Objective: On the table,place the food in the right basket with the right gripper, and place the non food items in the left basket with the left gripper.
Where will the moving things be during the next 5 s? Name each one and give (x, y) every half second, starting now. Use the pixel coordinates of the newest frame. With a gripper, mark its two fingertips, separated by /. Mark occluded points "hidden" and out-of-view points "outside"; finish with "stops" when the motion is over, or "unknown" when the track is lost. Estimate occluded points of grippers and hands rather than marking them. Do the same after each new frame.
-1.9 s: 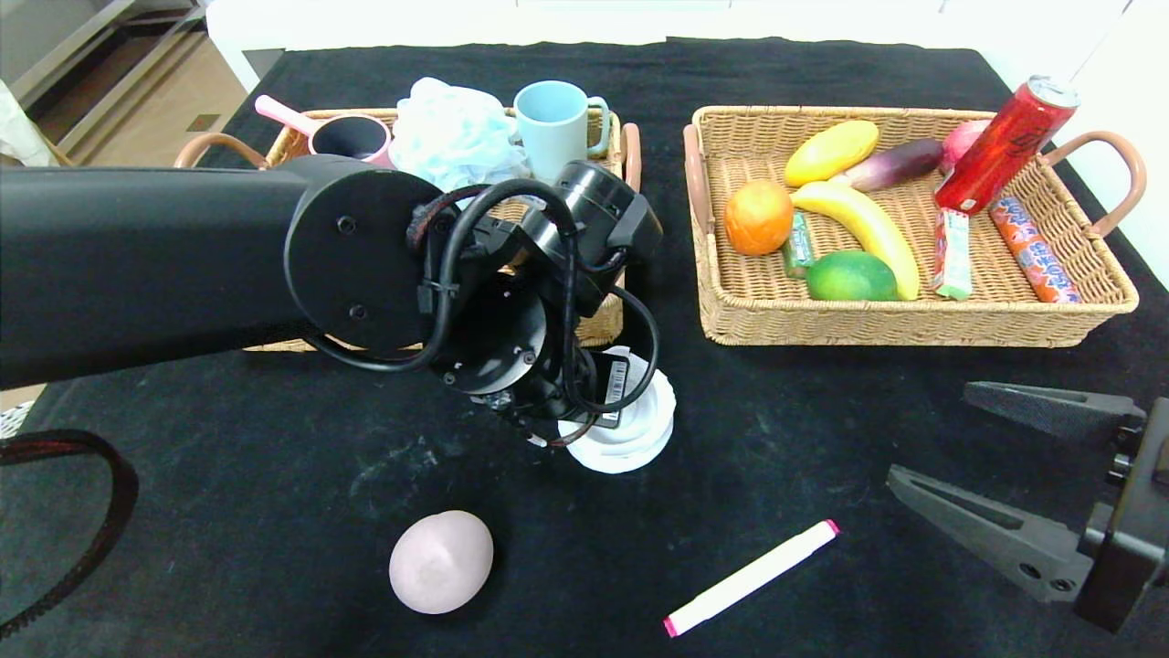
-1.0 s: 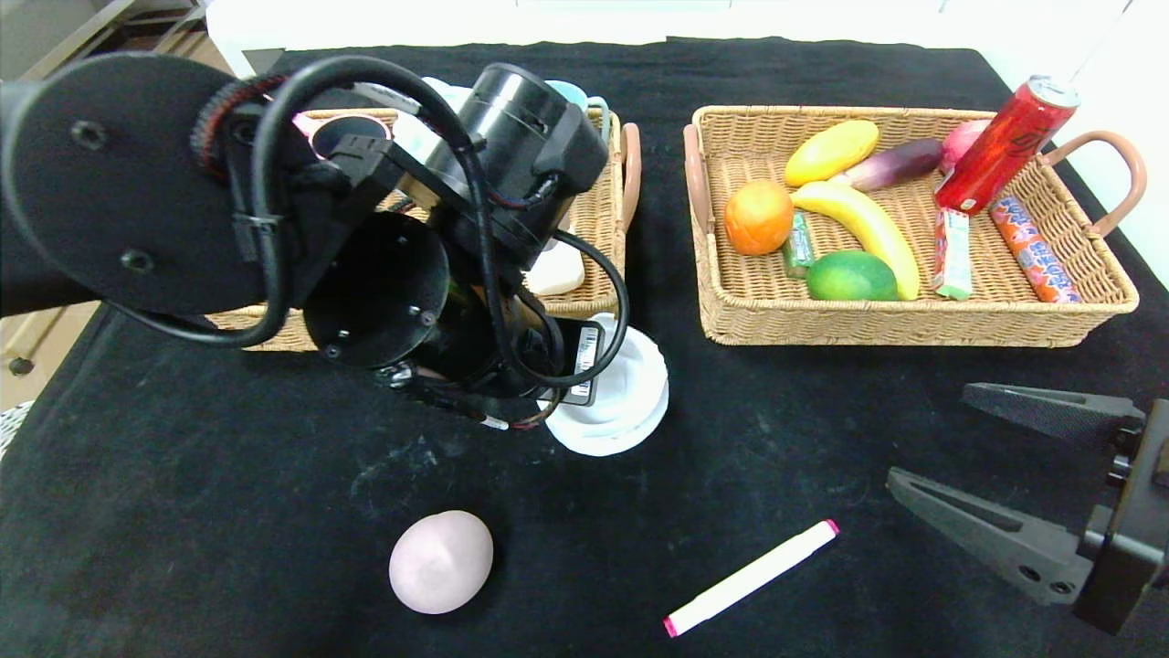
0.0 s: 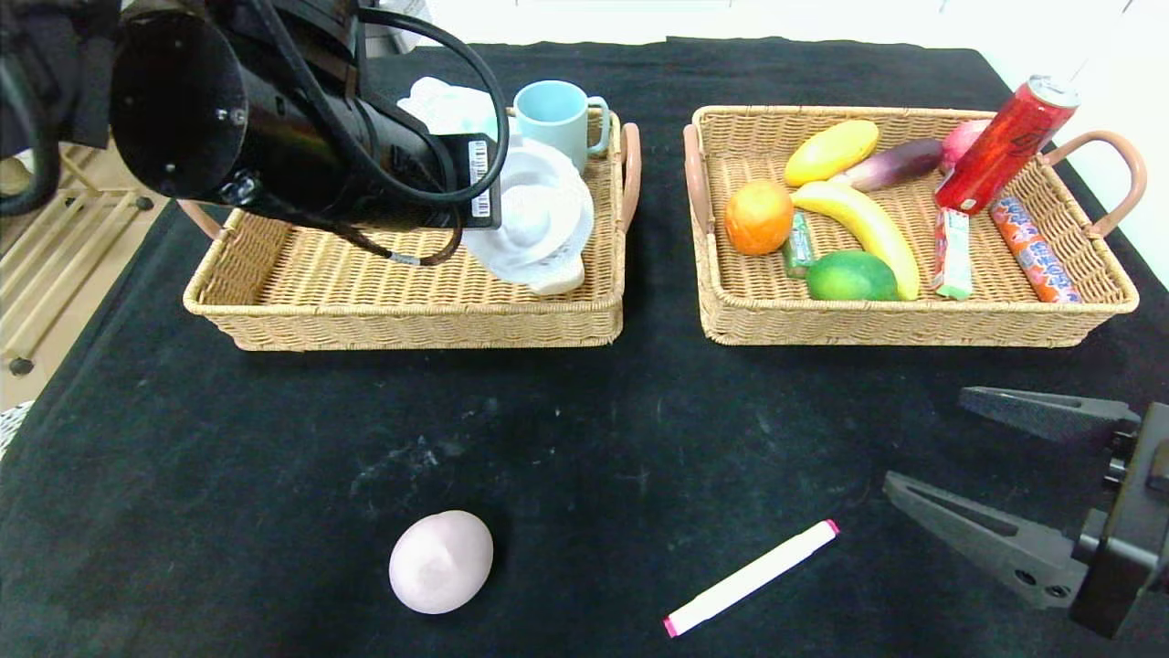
white round dish: (528, 210) (528, 225) (528, 239) (528, 249) hidden hidden (553, 261) stops
robot's left gripper: (465, 206)/(472, 206) (474, 194)/(480, 193) (477, 211)/(483, 211) (460, 218)/(504, 216) (453, 225)/(536, 227) (532, 314)/(634, 344) (613, 428)/(718, 511) (650, 500)/(748, 617) (655, 521)/(744, 640) (661, 529)/(744, 646) (678, 546)/(737, 629)
robot's right gripper: (897, 480)/(969, 398) (906, 474)/(977, 391) (917, 470)/(989, 386) (918, 471)/(989, 387) (925, 463)/(996, 380) (943, 434)/(1015, 357) (1032, 397)/(1103, 324) (1095, 390)/(1167, 321) (1160, 397)/outside outside (1166, 404)/outside

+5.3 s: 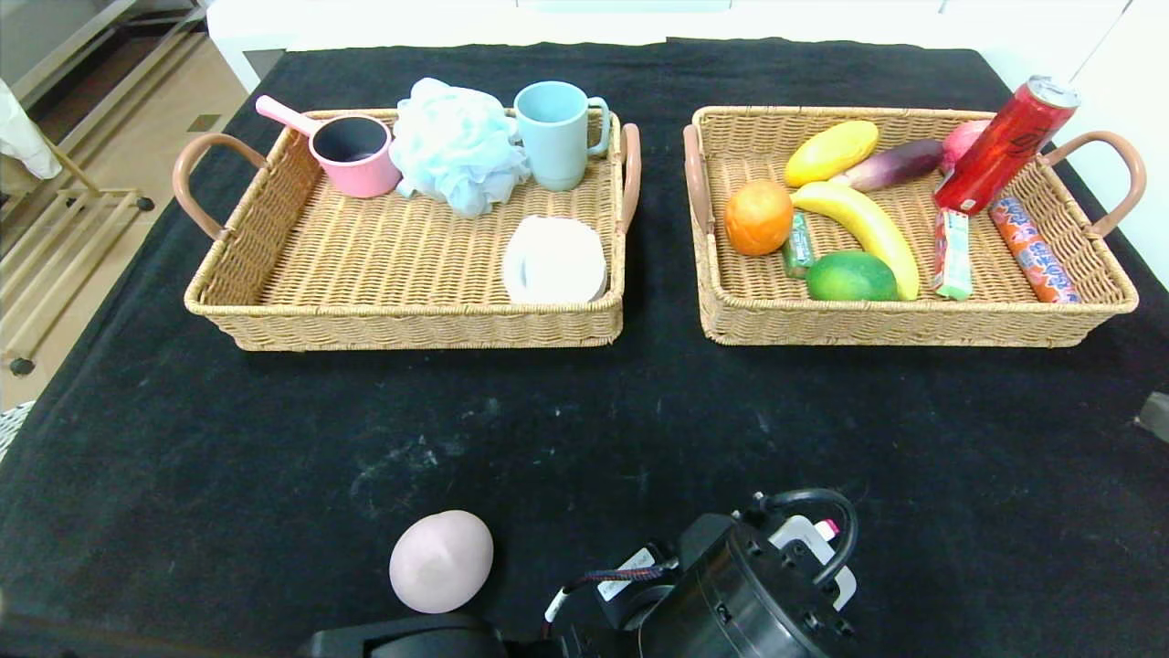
white marker with pink ends: (753, 578) (745, 570) (747, 568) (748, 540) (696, 457) (616, 348) (537, 239) (475, 187) (441, 171) (442, 185) (473, 215)
robot's left gripper: (690, 567)/(724, 615) (701, 583)/(711, 597) (702, 582)/(713, 595) (713, 562)/(724, 575) (690, 495)/(702, 506) (632, 383)/(646, 391) (510, 292)/(524, 297) (449, 247)/(462, 250) (423, 210)/(436, 213) (415, 208)/(428, 210) (409, 210)/(442, 215)
robot's right gripper: (1156, 407)/outside (1142, 410)/outside (1134, 413)/outside (1146, 406)/outside (1112, 416)/outside (1061, 435)/(1135, 361) (1038, 451)/(1112, 376) (1020, 487)/(1087, 399) (1003, 519)/(1066, 421) (989, 535)/(1050, 434) (985, 544)/(1047, 437)

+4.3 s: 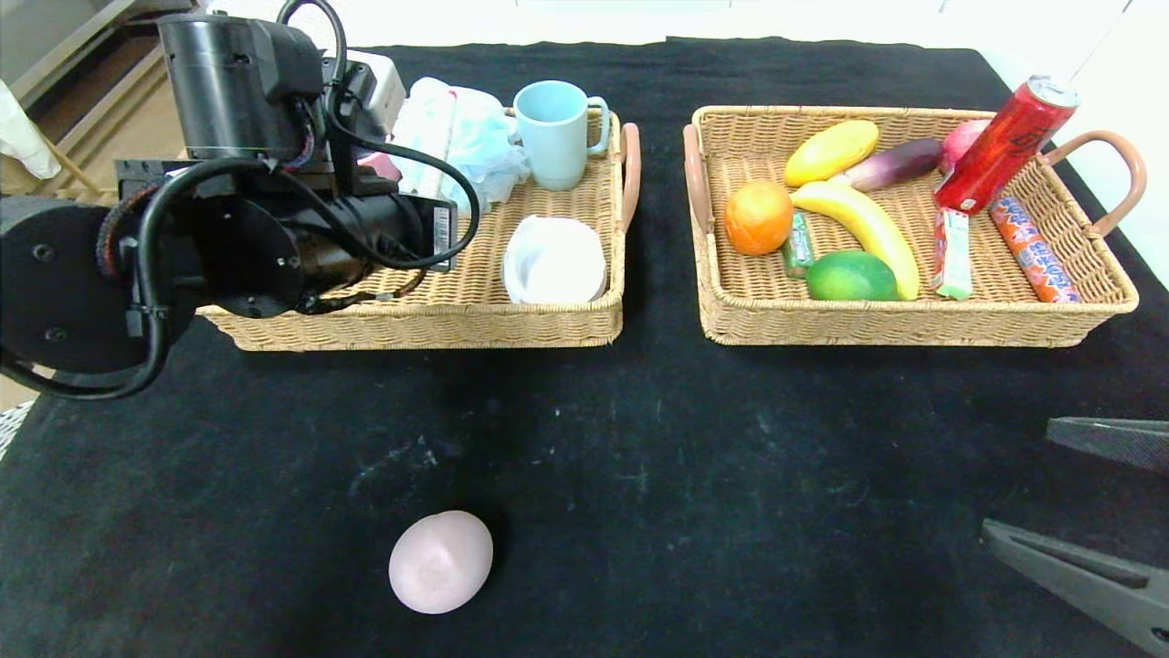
white marker with pink ends: (431, 175) (462, 205) (493, 235) (506, 247) stops
robot's left gripper: (416, 211)/(429, 213) (418, 209)/(430, 211) (392, 207)/(458, 218) (382, 202)/(473, 218) (388, 317)/(496, 351) (376, 431)/(487, 477) (382, 499)/(487, 557) (387, 515)/(489, 575) (399, 528)/(486, 581) (442, 558)/(449, 562) (445, 562)/(452, 567)
robot's right gripper: (993, 528)/(1055, 430) (986, 542)/(1047, 436) (984, 545)/(1046, 438) (985, 544)/(1047, 439) (983, 551)/(1046, 442) (982, 557)/(1044, 446) (980, 561)/(1042, 449) (983, 566)/(1043, 450) stops

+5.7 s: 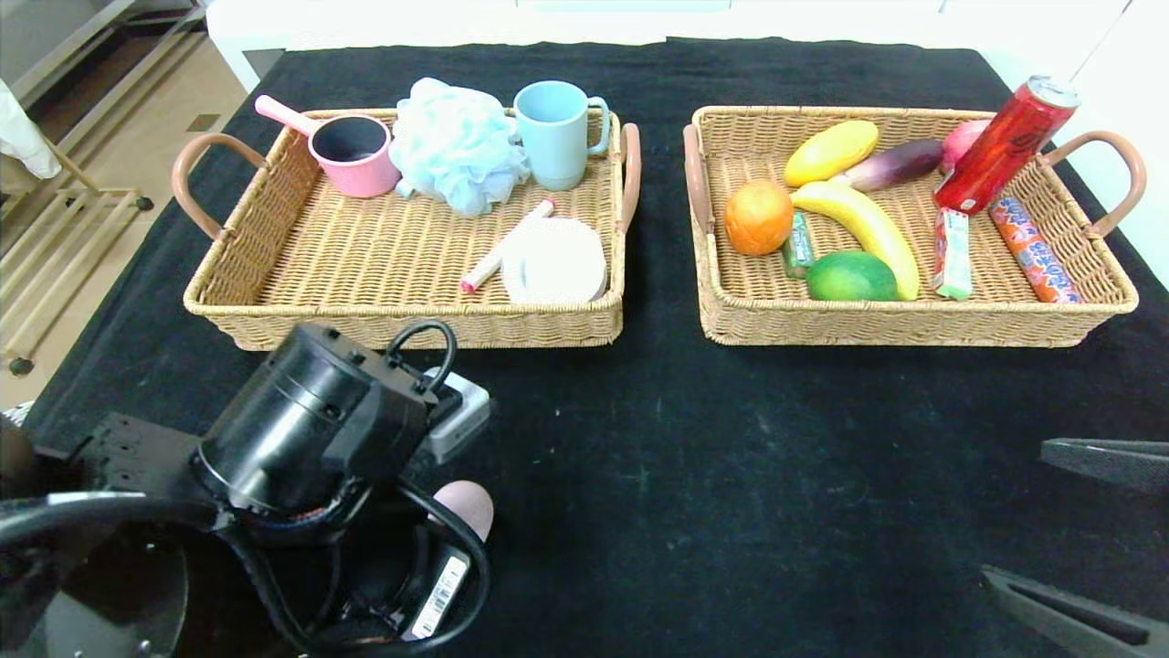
pale pink peach: (446, 530) (527, 424) (663, 394) (729, 393) (738, 406) (738, 414) stops
robot's left gripper: (446, 535)/(454, 539) (521, 426)/(530, 431) (663, 400)/(671, 404) (727, 394)/(735, 398) (739, 407)/(747, 411) (722, 403)/(761, 423) (700, 393)/(778, 435) (679, 376)/(774, 429) (620, 419)/(724, 490) (531, 434)/(636, 518) (475, 445)/(576, 531)
robot's right gripper: (991, 573)/(1049, 451) (1015, 547)/(1073, 428) (1060, 501)/(1130, 393) (1103, 475)/outside (1080, 480)/(1156, 378) (1063, 481)/(1142, 382) (1064, 482)/(1142, 382) (1116, 469)/outside (1106, 469)/outside (994, 489)/(1073, 407) (920, 452)/(1015, 395)

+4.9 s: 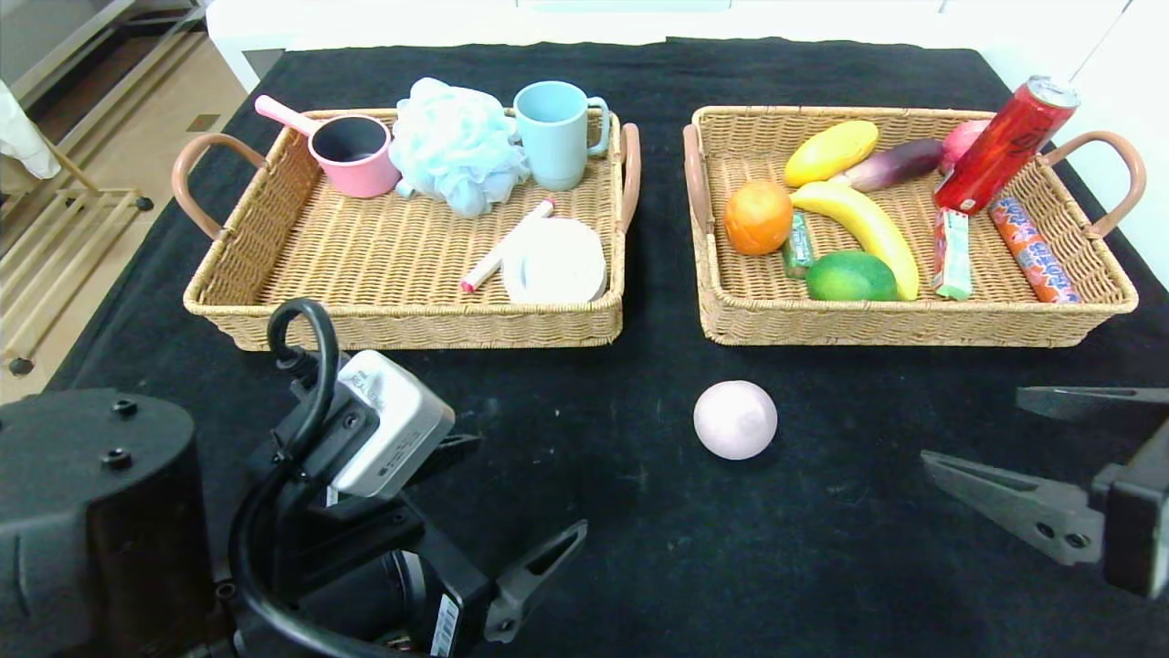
pale pink peach: (734, 420) (734, 420) (734, 420) (734, 420) (734, 420) (736, 420) (740, 418) (750, 412) (802, 374) (884, 291) (951, 207)
robot's left gripper: (478, 446)/(578, 532) (460, 438)/(563, 529) (454, 439)/(557, 534) (427, 419)/(532, 509) (396, 396)/(505, 487) (396, 401)/(503, 498) (400, 406)/(506, 502) stops
robot's right gripper: (935, 461)/(1026, 398) (806, 409)/(923, 393) (724, 420)/(840, 423) (696, 406)/(807, 410) (695, 420)/(803, 422) (707, 433)/(782, 433) (742, 437)/(750, 437) (743, 439)/(751, 439) (792, 397)/(801, 397) (895, 311)/(905, 310) (951, 228)/(961, 228)

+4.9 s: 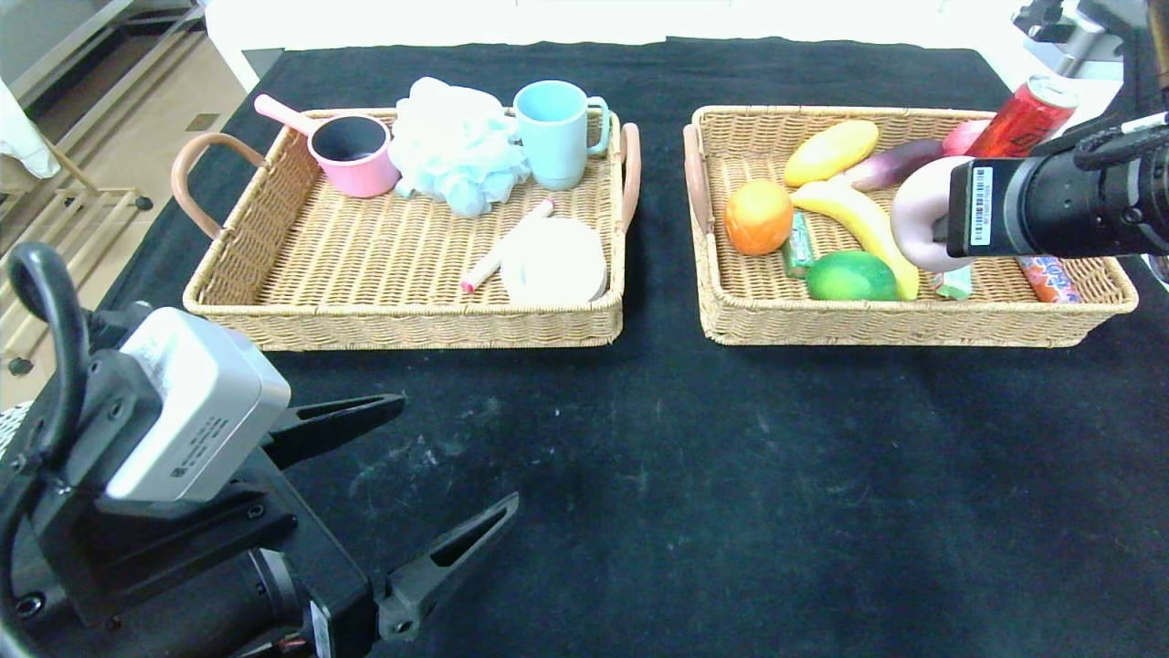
pale pink peach: (944, 214) (963, 194) (953, 207) (963, 237) (923, 225) (910, 219) stops
robot's left gripper: (402, 405)/(509, 506) (403, 405)/(509, 505) (398, 401)/(506, 500) (397, 400)/(505, 498) (404, 408)/(510, 507) (399, 396)/(508, 490) (292, 375)/(411, 434) (120, 433)/(259, 479) outside/(96, 521) outside outside
robot's right gripper: (941, 230)/(951, 230) (961, 211)/(970, 211) (949, 217)/(969, 218) (921, 218)/(997, 220) (915, 210)/(1014, 211) (896, 238)/(1010, 234) (926, 332)/(1048, 313) (1032, 447)/(1146, 385) (1154, 521)/outside outside outside

